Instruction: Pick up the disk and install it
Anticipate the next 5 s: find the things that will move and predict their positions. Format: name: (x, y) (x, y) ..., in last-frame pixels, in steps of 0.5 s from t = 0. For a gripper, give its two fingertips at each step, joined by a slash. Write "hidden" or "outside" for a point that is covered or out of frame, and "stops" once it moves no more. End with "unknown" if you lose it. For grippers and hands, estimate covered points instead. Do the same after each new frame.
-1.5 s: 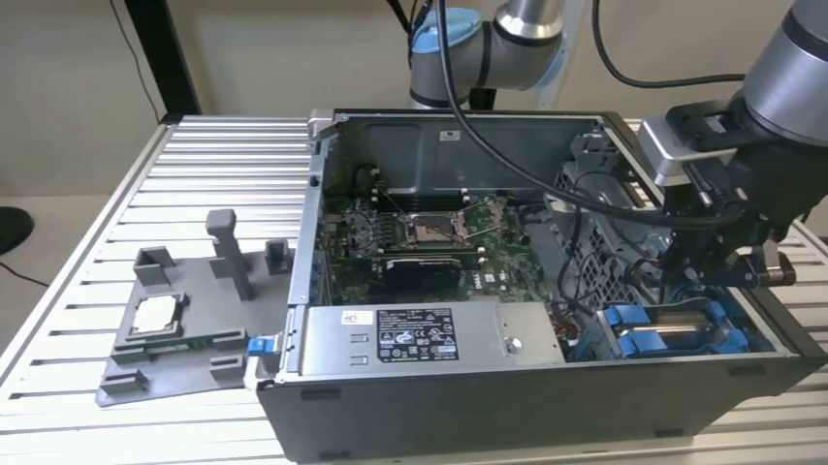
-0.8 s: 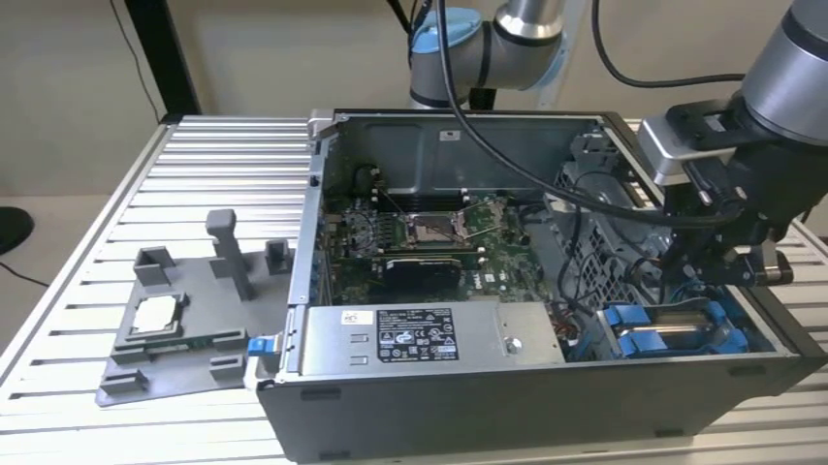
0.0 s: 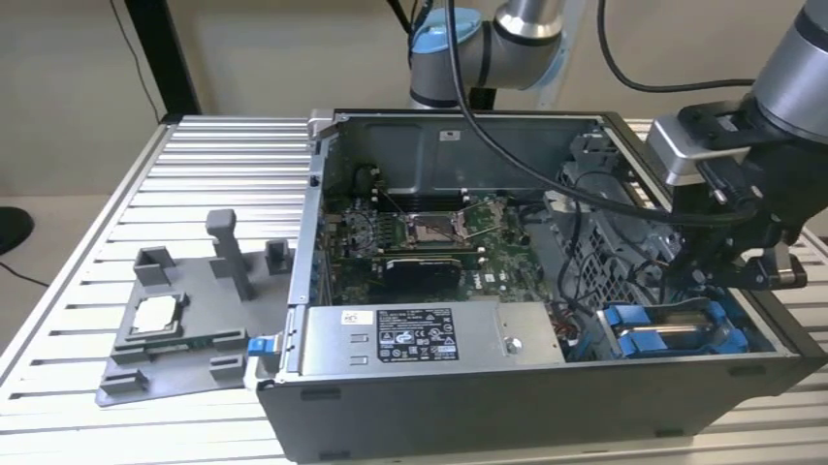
gripper: (691, 273)/(691, 273) (702, 280)/(702, 280) (697, 282)/(697, 282) (695, 282)/(695, 282) (694, 283)/(694, 283) (694, 283)/(694, 283) (693, 286)/(693, 286) (695, 287)/(695, 287) stops

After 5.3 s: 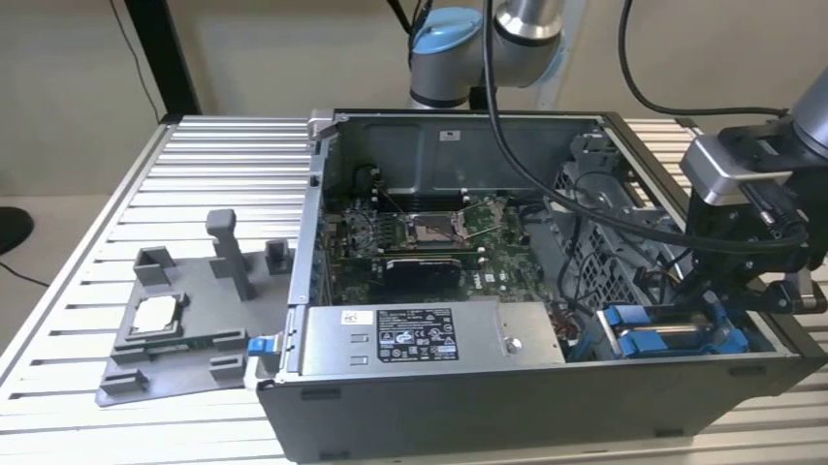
gripper: (698, 292)/(698, 292) (697, 294)/(697, 294) (696, 294)/(696, 294) (697, 295)/(697, 295) (697, 295)/(697, 295) (696, 296)/(696, 296) (695, 298)/(695, 298) (693, 302)/(693, 302) (693, 302)/(693, 302) (680, 256)/(727, 335) (691, 241)/(743, 321)

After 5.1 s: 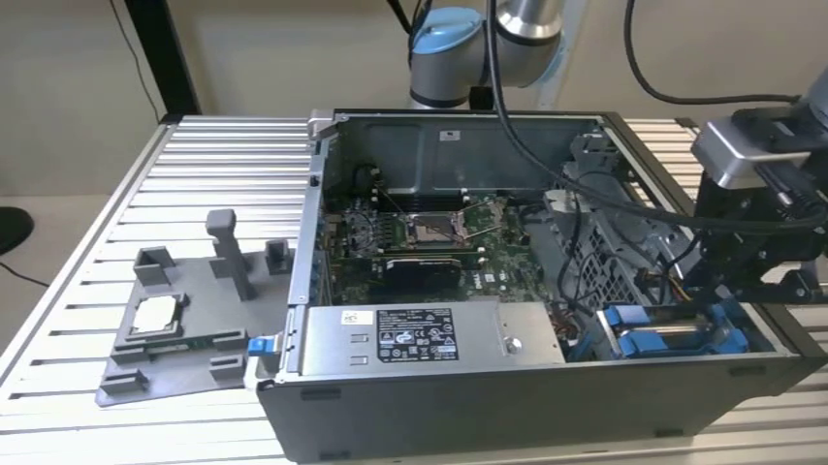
gripper: (693, 238)/(746, 318) (701, 229)/(755, 309) (702, 228)/(756, 309) (702, 228)/(756, 309) (703, 228)/(757, 309) (709, 228)/(763, 308) (711, 227)/(767, 308) (712, 227)/(767, 308) (711, 226)/(766, 306) (710, 222)/(765, 301) (707, 218)/(761, 296)

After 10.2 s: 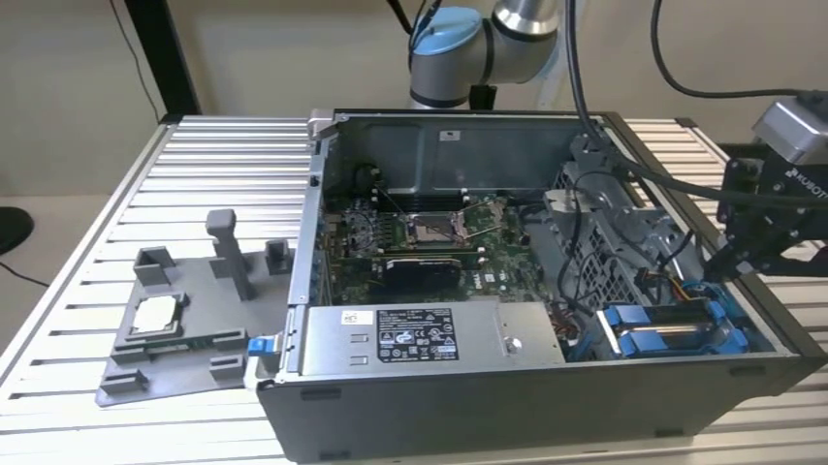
black cable with blue connector: (673, 257) (666, 254) (658, 253) (648, 252) (648, 254) (649, 256) (650, 259) (650, 261) stops
gripper: (725, 267)/(725, 267) (719, 264)/(719, 264) (703, 264)/(703, 264) (686, 270)/(686, 270) (687, 276)/(687, 276) (689, 283)/(689, 283) (696, 284)/(696, 284) (694, 286)/(694, 286) (686, 290)/(686, 290) stops

